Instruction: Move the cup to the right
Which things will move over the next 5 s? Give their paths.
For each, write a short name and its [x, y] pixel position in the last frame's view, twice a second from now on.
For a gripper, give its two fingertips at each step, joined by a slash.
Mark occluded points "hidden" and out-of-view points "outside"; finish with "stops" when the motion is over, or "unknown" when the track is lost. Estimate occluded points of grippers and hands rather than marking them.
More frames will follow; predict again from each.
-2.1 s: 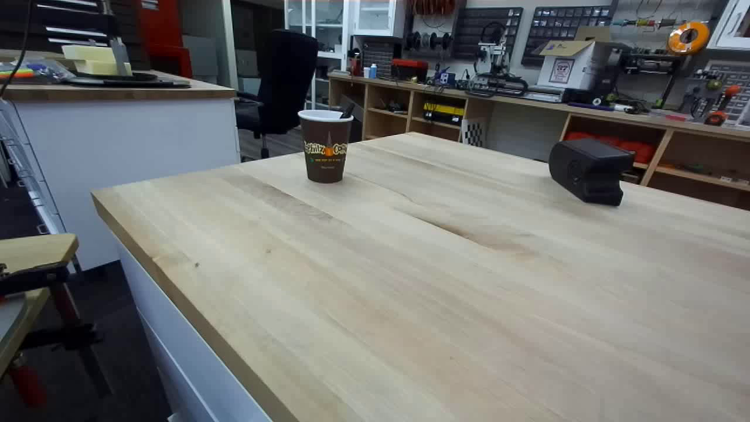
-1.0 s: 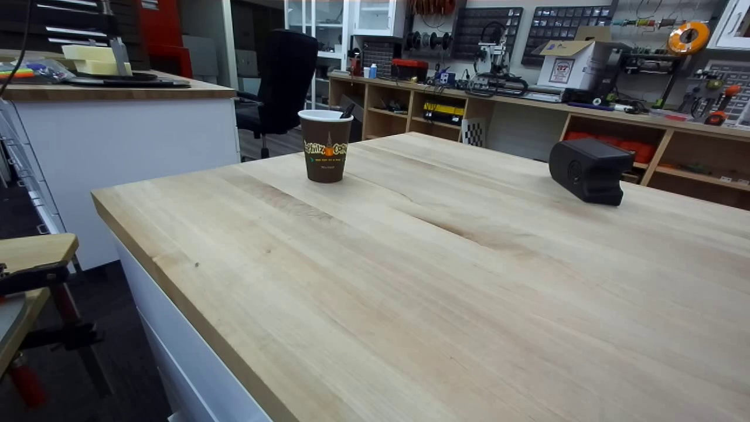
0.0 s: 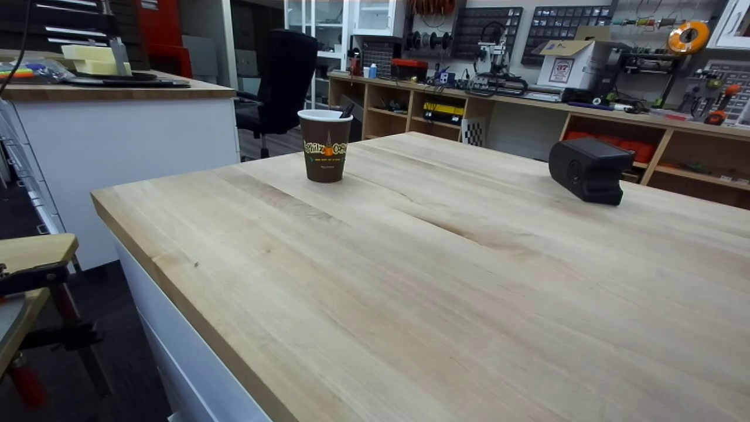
brown paper coffee cup: [325, 145] [325, 145] [325, 145] [325, 145] [325, 145] [325, 145] [322, 147] [311, 143] [311, 143] [306, 133] [302, 123]
black robot gripper: outside outside outside [334, 49]/[388, 62] [308, 73]/[362, 84] [282, 96]/[336, 105] [268, 111]/[313, 118] [281, 115]/[294, 116] [285, 116]/[293, 117] [281, 102]/[289, 103] [278, 87]/[285, 88]

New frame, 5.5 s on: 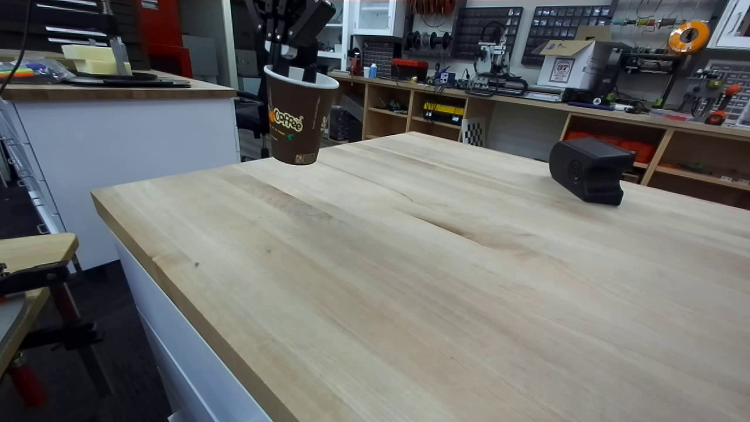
brown paper coffee cup: [298, 114] [334, 93] [405, 59] [487, 54] [568, 50] [639, 54] [669, 101] [694, 171] [680, 230] [682, 259] [668, 264]
black robot gripper: [274, 74]/[281, 75] [300, 47]/[309, 48] outside outside outside outside outside [669, 101]/[686, 103] [658, 165]/[679, 167] [661, 194]/[688, 200] [625, 167]/[691, 183]

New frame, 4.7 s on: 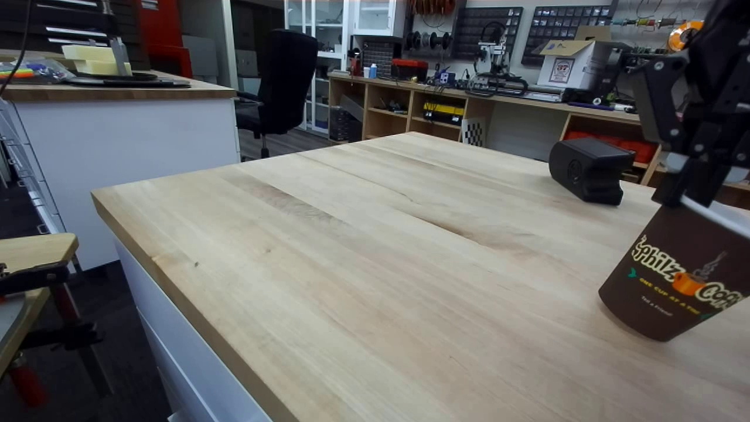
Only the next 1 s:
brown paper coffee cup: [683, 268] [662, 263] [662, 263]
black robot gripper: [662, 204]/[691, 211] [609, 147]/[692, 166] [605, 63]/[698, 70]

